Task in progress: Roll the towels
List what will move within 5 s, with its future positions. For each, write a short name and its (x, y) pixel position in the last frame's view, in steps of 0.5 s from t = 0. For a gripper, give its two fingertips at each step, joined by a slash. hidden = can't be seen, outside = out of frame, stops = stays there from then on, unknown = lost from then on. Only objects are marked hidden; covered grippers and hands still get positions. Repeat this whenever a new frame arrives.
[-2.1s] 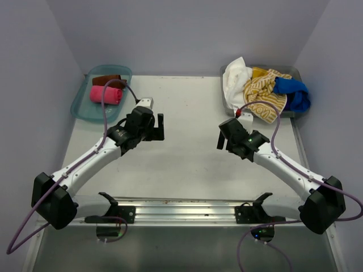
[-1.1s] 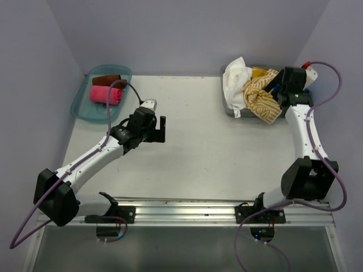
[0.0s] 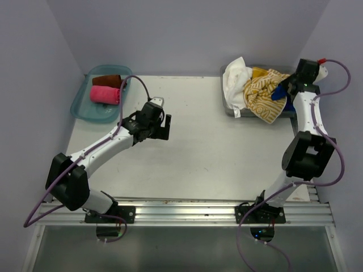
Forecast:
blue towel: (292, 95) (290, 94) (266, 86) (243, 117) (240, 124) (218, 126) (196, 138) stops
robot's left gripper: (147, 131)/(166, 134) (145, 132)/(165, 135) (141, 135)/(161, 135) (121, 126)/(141, 121) (119, 126)/(139, 120) (97, 126)/(116, 116) (126, 138)/(144, 133) (137, 174)/(151, 170) (144, 171)/(152, 168) (138, 170)/(152, 164) (148, 166)/(149, 166)
robot's right gripper: (285, 85)/(285, 85) (291, 73)/(291, 73) (257, 40)/(257, 40) (173, 146)/(173, 146) (167, 121)/(167, 121) (150, 144)/(150, 144) (185, 130)/(201, 131) (211, 140)/(227, 143) (215, 141)/(231, 145) (230, 141)/(245, 148) (240, 141)/(254, 150)

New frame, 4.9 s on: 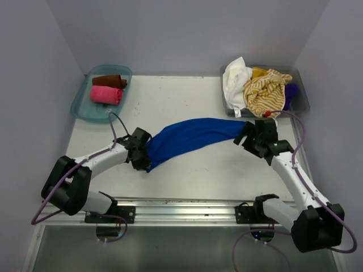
blue towel: (196, 138) (202, 132) (173, 133) (171, 133) (180, 126) (185, 123) (181, 139) (180, 142) (179, 140) (181, 134) (183, 138)
robot's left gripper: (147, 168)/(149, 167) (142, 138)/(142, 138) (122, 117)/(122, 117) (124, 118)/(124, 118) (107, 103)/(107, 103) (111, 106)/(111, 106) (123, 120)/(123, 120) (123, 120)/(123, 120) (122, 119)/(122, 119) (116, 108)/(116, 108) (122, 116)/(122, 116)
robot's right gripper: (235, 141)/(250, 149) (250, 144)/(261, 156) (245, 139)/(256, 150) (235, 142)/(236, 143) (263, 102)/(263, 102) (263, 113)/(269, 117) (244, 142)/(255, 148) (234, 153)/(243, 157) (246, 142)/(246, 142) (263, 125)/(263, 125) (243, 139)/(250, 143)

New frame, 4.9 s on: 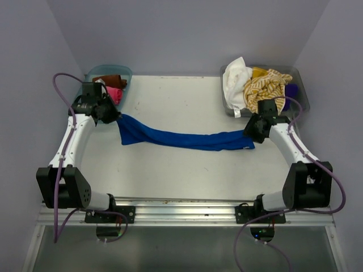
blue towel: (183, 138) (183, 138) (184, 138) (188, 137) (192, 124) (196, 133) (191, 149) stops
robot's left gripper: (121, 117)/(121, 117) (122, 118)/(122, 118) (122, 118)/(122, 118) (122, 118)/(122, 118) (115, 94)/(115, 94) (117, 131)/(117, 131) (113, 151)/(124, 144) (113, 167)/(123, 159) (122, 156)/(122, 156) (121, 150)/(121, 150) (122, 149)/(122, 149)
robot's right gripper: (244, 135)/(251, 139) (240, 144)/(245, 147) (241, 146)/(241, 146) (249, 129)/(249, 129) (269, 107)/(269, 107) (265, 158)/(265, 158) (253, 155)/(261, 164) (250, 155)/(258, 163) (247, 164)/(255, 173) (250, 172)/(258, 181) (250, 177)/(258, 187)

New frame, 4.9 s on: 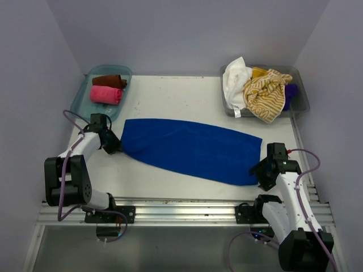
blue towel: (193, 150) (193, 149) (191, 138) (191, 129) (196, 148) (190, 160) (189, 157) (189, 150) (187, 156) stops
robot's left gripper: (122, 150)/(122, 150) (123, 149)/(123, 149) (120, 128)/(120, 128) (106, 98)/(106, 98) (86, 107)/(86, 107) (85, 116)/(85, 116) (118, 126)/(118, 126) (122, 120)/(122, 120) (120, 140)/(120, 140) (119, 151)/(119, 151) (119, 149)/(119, 149)
robot's right gripper: (251, 175)/(259, 185) (248, 182)/(253, 188) (260, 149)/(260, 149) (291, 124)/(291, 124) (308, 144)/(308, 144) (301, 150)/(301, 150) (264, 137)/(264, 137) (261, 123)/(261, 123) (262, 152)/(262, 152) (260, 169)/(260, 169) (260, 166)/(260, 166)

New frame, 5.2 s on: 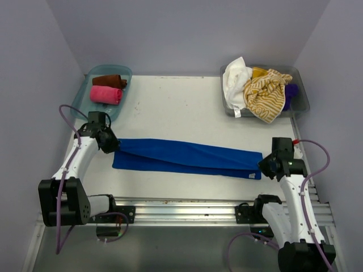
robot's left gripper: (119, 148)/(119, 148) (119, 155)/(119, 155) (114, 161)/(125, 153) (118, 144)/(125, 139) (112, 160)/(121, 153) (119, 164)/(123, 161) (121, 156)/(121, 156) (121, 153)/(121, 153) (121, 153)/(121, 153) (121, 153)/(121, 153) (120, 139)/(120, 139)
robot's right gripper: (260, 168)/(260, 168) (262, 178)/(262, 178) (257, 174)/(263, 183) (256, 162)/(258, 164) (255, 163)/(260, 167) (255, 165)/(260, 171) (255, 176)/(261, 182) (255, 181)/(260, 187) (254, 185)/(256, 188) (256, 182)/(256, 182) (262, 158)/(262, 158)

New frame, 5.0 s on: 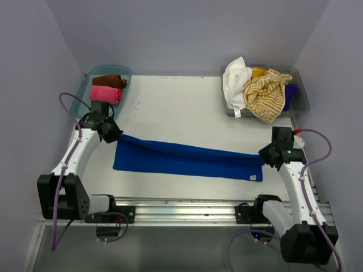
blue towel: (187, 160) (188, 151) (187, 153) (188, 156) stops
robot's left gripper: (120, 137)/(120, 137) (122, 117)/(122, 117) (122, 136)/(122, 136) (122, 147)/(122, 147) (121, 150)/(121, 150) (117, 156)/(126, 150) (128, 138)/(131, 136) (127, 155)/(132, 152) (115, 149)/(122, 146) (115, 156)/(120, 153) (120, 157)/(120, 157)
robot's right gripper: (263, 156)/(263, 156) (264, 125)/(264, 125) (261, 155)/(261, 155) (260, 169)/(260, 169) (261, 173)/(261, 173) (257, 173)/(263, 180) (257, 164)/(259, 166) (253, 164)/(256, 166) (252, 156)/(255, 158) (251, 152)/(255, 155) (251, 157)/(254, 160)

